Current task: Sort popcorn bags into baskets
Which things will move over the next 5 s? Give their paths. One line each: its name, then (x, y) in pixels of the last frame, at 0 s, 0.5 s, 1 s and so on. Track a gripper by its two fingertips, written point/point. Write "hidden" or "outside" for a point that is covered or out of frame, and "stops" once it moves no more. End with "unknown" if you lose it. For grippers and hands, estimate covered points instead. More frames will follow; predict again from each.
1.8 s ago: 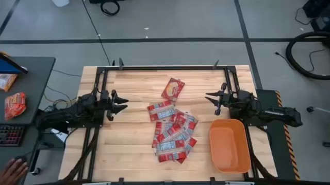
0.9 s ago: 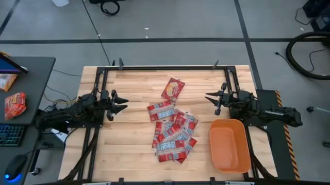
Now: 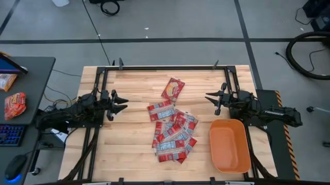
robot's left gripper: (129, 101)/(128, 106) (129, 101)/(128, 106) (123, 87)/(123, 90) (119, 83)/(116, 83) (110, 75)/(106, 76) (130, 74)/(129, 75) (153, 83)/(152, 85) (166, 102)/(167, 105) (169, 125)/(172, 127) (176, 127)/(180, 130) (174, 123)/(178, 127)
robot's right gripper: (205, 96)/(206, 93) (205, 96)/(206, 93) (205, 96)/(206, 93) (206, 94)/(207, 91) (215, 84)/(215, 81) (214, 78)/(214, 77) (209, 67)/(208, 66) (206, 80)/(205, 78) (202, 90)/(202, 87) (201, 95)/(201, 93) (201, 98)/(201, 95)

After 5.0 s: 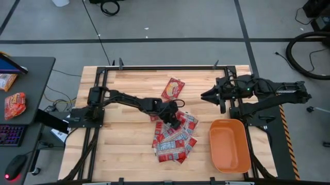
red popcorn bag: (170, 134) (171, 134) (171, 135) (175, 133) (185, 129) (189, 123) (192, 116) (196, 112) (214, 123) (230, 138) (230, 142)
robot's left gripper: (174, 123)/(178, 127) (175, 126)/(179, 129) (176, 130)/(178, 132) (180, 126)/(180, 126) (191, 118)/(191, 118) (194, 106)/(194, 106) (196, 103)/(196, 104) (196, 104)/(196, 105) (183, 107)/(184, 111) (172, 107)/(173, 111) (171, 107)/(172, 111)
robot's right gripper: (201, 98)/(201, 95) (200, 98)/(200, 96) (200, 98)/(199, 96) (201, 101)/(201, 98) (209, 100)/(208, 98) (207, 111)/(207, 104) (202, 112)/(202, 105) (203, 112)/(202, 112) (220, 120)/(219, 119) (238, 136)/(238, 135) (237, 145)/(236, 142)

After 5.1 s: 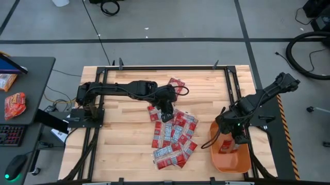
red popcorn bag: (230, 142) (226, 147) stops
red popcorn bag: (169, 156) (169, 156) (169, 156) (169, 156) (169, 156) (169, 156) (166, 149) (162, 135) stops
red popcorn bag: (183, 152) (183, 152) (183, 152) (183, 152) (183, 152) (183, 152) (184, 149) (186, 144) stops
red popcorn bag: (162, 135) (162, 135) (162, 135) (162, 135) (162, 135) (162, 135) (161, 130) (157, 120) stops
red popcorn bag: (161, 110) (161, 110) (161, 110) (161, 110) (161, 110) (161, 110) (161, 109) (158, 104) stops
red popcorn bag: (179, 135) (179, 135) (179, 135) (179, 135) (179, 135) (179, 135) (180, 133) (183, 129) stops
robot's left gripper: (171, 107)/(172, 112) (170, 110)/(172, 115) (166, 111)/(167, 116) (171, 111)/(171, 116) (171, 142)/(171, 146) (174, 154)/(175, 159) (170, 139)/(172, 144) (168, 138)/(169, 142) (176, 133)/(178, 137) (169, 114)/(171, 118) (177, 109)/(178, 113)
robot's right gripper: (237, 144)/(235, 141) (235, 140)/(233, 135) (223, 123)/(222, 117) (220, 113)/(221, 108) (214, 122)/(213, 116) (209, 121)/(209, 115) (209, 123)/(209, 117) (208, 121)/(208, 115) (211, 122)/(212, 117) (210, 117)/(210, 112) (203, 113)/(204, 109)

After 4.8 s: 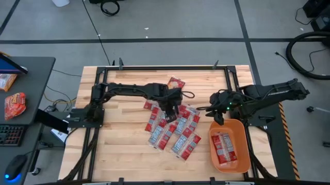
red popcorn bag: (188, 122) (188, 122) (188, 122) (188, 122) (188, 122) (187, 123) (190, 125) (198, 124) (207, 124) (214, 128) (219, 137)
red popcorn bag: (186, 144) (186, 144) (186, 144) (186, 144) (186, 144) (186, 145) (186, 148) (186, 149) stops
robot's left gripper: (172, 112)/(173, 115) (180, 110)/(182, 113) (171, 109)/(172, 113) (160, 102)/(161, 106) (157, 101)/(157, 105) (146, 108)/(147, 112) (143, 113)/(145, 117) (148, 111)/(149, 115) (153, 108)/(155, 111) (165, 112)/(166, 116) (164, 115)/(166, 118)
robot's right gripper: (205, 115)/(206, 111) (200, 111)/(201, 107) (195, 110)/(196, 107) (191, 111)/(191, 108) (191, 109)/(193, 106) (189, 109)/(190, 106) (190, 112)/(190, 111) (191, 106)/(191, 106) (204, 106)/(204, 106) (230, 131)/(230, 131) (234, 142)/(234, 141)

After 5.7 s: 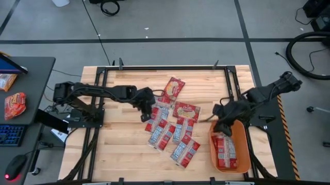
robot's left gripper: (151, 108)/(152, 112) (157, 110)/(158, 114) (163, 101)/(164, 105) (161, 91)/(163, 95) (152, 103)/(153, 108) (161, 96)/(161, 101) (162, 102)/(162, 106) (155, 109)/(156, 113) (154, 113)/(155, 118) (152, 115)/(153, 119) (157, 114)/(158, 118)
robot's right gripper: (213, 132)/(213, 129) (196, 99)/(197, 96) (188, 101)/(189, 98) (191, 94)/(192, 90) (182, 98)/(183, 95) (189, 103)/(189, 100) (187, 108)/(189, 104) (179, 106)/(180, 102) (179, 109)/(180, 103) (179, 106)/(179, 105) (180, 102)/(180, 102)

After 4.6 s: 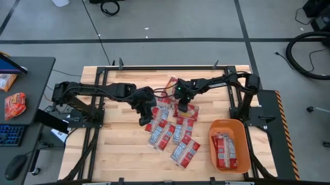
red popcorn bag with yellow logo: (186, 112) (186, 109) (188, 114) (213, 138) (226, 141) (228, 142) (226, 142) stops
robot's left gripper: (152, 115)/(153, 119) (159, 113)/(160, 118) (161, 111)/(162, 115) (162, 110)/(163, 114) (162, 111)/(163, 114) (162, 111)/(163, 115) (161, 103)/(162, 107) (162, 93)/(163, 97) (172, 96)/(174, 101) (175, 96)/(175, 104) (172, 97)/(172, 101)
robot's right gripper: (179, 106)/(179, 105) (180, 101)/(180, 100) (186, 104)/(186, 104) (210, 126)/(210, 126) (228, 127)/(228, 127) (230, 132)/(235, 130) (214, 116)/(217, 113) (205, 110)/(208, 105) (203, 108)/(206, 103) stops

